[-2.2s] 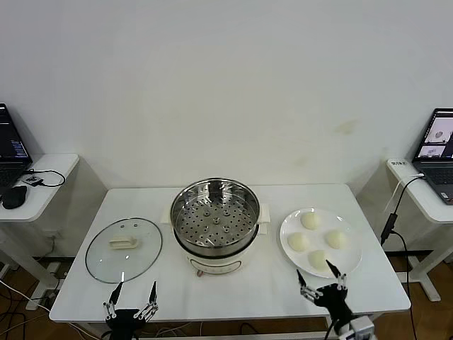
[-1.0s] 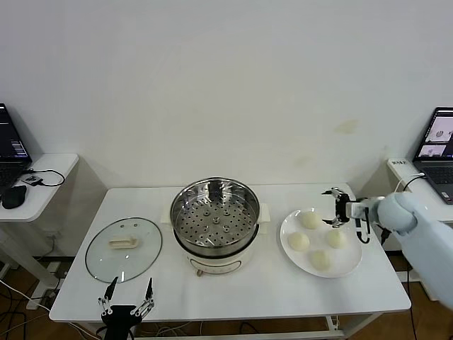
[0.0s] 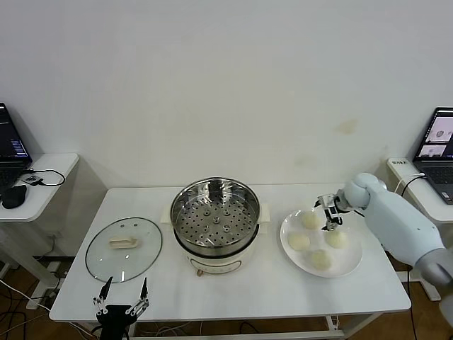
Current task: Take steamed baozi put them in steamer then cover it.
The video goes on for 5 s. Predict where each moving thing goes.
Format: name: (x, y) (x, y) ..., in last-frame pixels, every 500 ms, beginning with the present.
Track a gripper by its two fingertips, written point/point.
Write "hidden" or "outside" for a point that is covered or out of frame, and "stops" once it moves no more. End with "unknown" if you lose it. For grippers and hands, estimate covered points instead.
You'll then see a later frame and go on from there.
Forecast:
white steamed baozi: (311, 220) (310, 220) (310, 218) (310, 203) (284, 178) (243, 181) (220, 193) (215, 197) stops
robot's left gripper: (111, 277)/(145, 278) (111, 277)/(145, 277) (112, 278)/(146, 279) (114, 276)/(148, 277) (113, 270)/(147, 271) (107, 268)/(140, 268) (101, 266)/(134, 266) (99, 265)/(133, 264) (98, 264)/(131, 263) (95, 262)/(129, 262) (92, 263)/(126, 262)
robot's right gripper: (315, 210)/(321, 232) (310, 214)/(315, 232) (311, 215)/(315, 227) (309, 192)/(312, 207) (277, 164)/(281, 180) (230, 177)/(238, 193) (212, 191)/(224, 203) (206, 194)/(222, 204) (208, 178)/(227, 194) (263, 166)/(275, 191) (304, 197)/(312, 222)

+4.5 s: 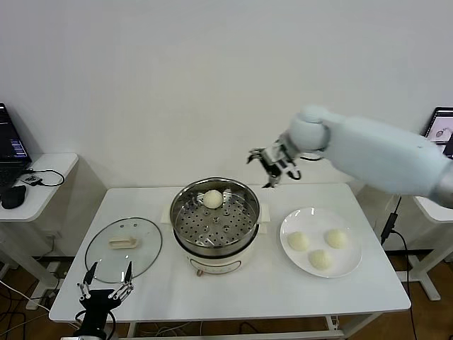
white steamed baozi: (298, 242) (298, 242) (298, 242) (298, 242) (297, 241) (298, 236) (282, 210) (254, 174) (210, 197) (194, 212) (190, 216)
robot's left gripper: (95, 262)/(129, 262) (92, 263)/(126, 262) (90, 265)/(123, 264) (90, 266)/(123, 264) (90, 265)/(124, 264) (90, 264)/(124, 263) (89, 260)/(123, 260) (88, 259)/(122, 259) stops
robot's right gripper: (263, 166)/(275, 191) (304, 197)/(312, 222) (302, 223)/(309, 246) (299, 231)/(305, 254) (298, 233)/(303, 252) (299, 233)/(302, 248) (297, 194)/(300, 211) (250, 169)/(252, 187) (209, 195)/(210, 212) (196, 209)/(197, 226) (193, 206)/(193, 226)

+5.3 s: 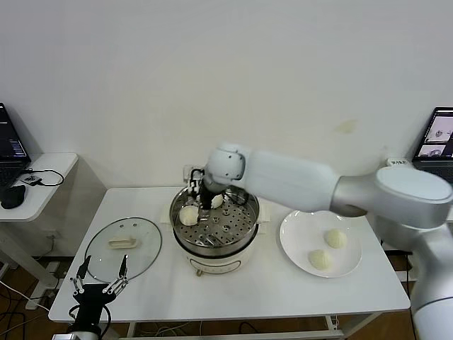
white steamed baozi: (320, 259) (320, 259) (320, 259) (320, 259) (320, 259) (320, 259) (322, 244) (306, 201) (251, 194) (230, 207) (216, 227)
robot's left gripper: (89, 256)/(123, 255) (94, 255)/(128, 255) (101, 257)/(134, 258) (96, 259)/(130, 259) (93, 260)/(127, 260) (92, 260)/(126, 260) (92, 260)/(127, 260) (92, 256)/(126, 256) (86, 256)/(122, 255) (81, 256)/(117, 255) (81, 256)/(116, 254)
robot's right gripper: (199, 196)/(200, 221) (255, 189)/(262, 215) (317, 217)/(328, 243) (330, 243)/(341, 269) (321, 248)/(329, 273) (320, 252)/(326, 270) (322, 240)/(327, 258) (305, 193)/(309, 210) (249, 178)/(256, 197) (214, 209)/(226, 225) (204, 226)/(220, 237)

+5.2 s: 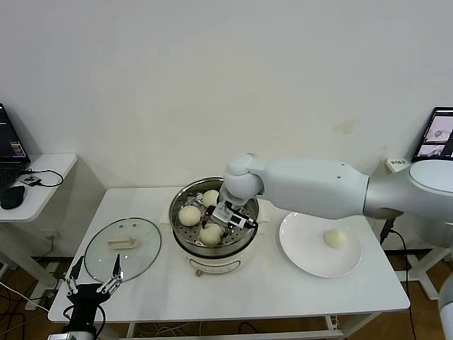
white steamed baozi: (336, 239) (336, 239) (336, 239) (336, 239) (336, 239) (336, 239) (335, 238) (329, 227) (314, 198) (283, 182) (242, 191)
robot's right gripper: (204, 230)/(222, 241) (201, 215)/(224, 230) (248, 179)/(262, 203) (318, 198)/(326, 224) (339, 222)/(346, 247) (339, 225)/(344, 248) (338, 230)/(341, 250) (335, 232)/(337, 245) (332, 206)/(333, 221) (284, 170)/(286, 186) (243, 186)/(243, 202)

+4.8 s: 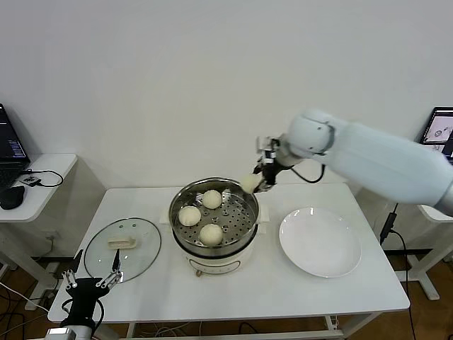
white steamed baozi: (251, 183) (229, 203) (232, 211) stops
robot's left gripper: (81, 250)/(117, 249) (79, 250)/(115, 249) (80, 249)/(116, 248) (79, 249)/(115, 248) (77, 250)/(113, 250) (81, 250)/(116, 254) (98, 238)/(116, 254) (111, 231)/(116, 249) (114, 224)/(117, 242) (113, 218)/(117, 236) (114, 220)/(118, 233)
robot's right gripper: (256, 177)/(256, 193) (233, 197)/(233, 213) (237, 205)/(236, 222) (238, 188)/(236, 213) (242, 170)/(229, 194) (289, 164)/(263, 179) (388, 199)/(355, 201) (413, 230)/(377, 229) (417, 243)/(381, 241) (416, 250)/(379, 249) (414, 252)/(378, 251)

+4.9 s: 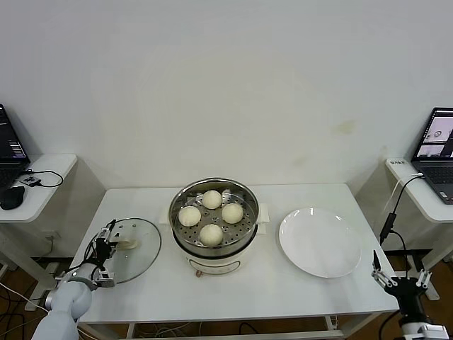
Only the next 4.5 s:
glass lid with cream handle: (124, 250) (114, 246) (104, 242) (109, 225) (139, 214) (177, 208) (201, 207) (212, 211) stops
robot's left gripper: (114, 217)/(118, 233) (116, 225)/(117, 230) (105, 220)/(106, 222) (85, 202)/(87, 204) (128, 185)/(129, 187) (166, 177)/(167, 179) (196, 175)/(196, 177) (209, 181)/(209, 183) (212, 184)/(212, 186) (209, 185)/(209, 187)
robot's right gripper: (415, 252)/(379, 250) (411, 251)/(376, 250) (410, 248)/(374, 248) (400, 246)/(365, 247) (383, 249)/(350, 251) (368, 252)/(336, 256) (365, 256)/(334, 260) (361, 258)/(330, 262) (359, 259)/(328, 263) (357, 260)/(326, 265)

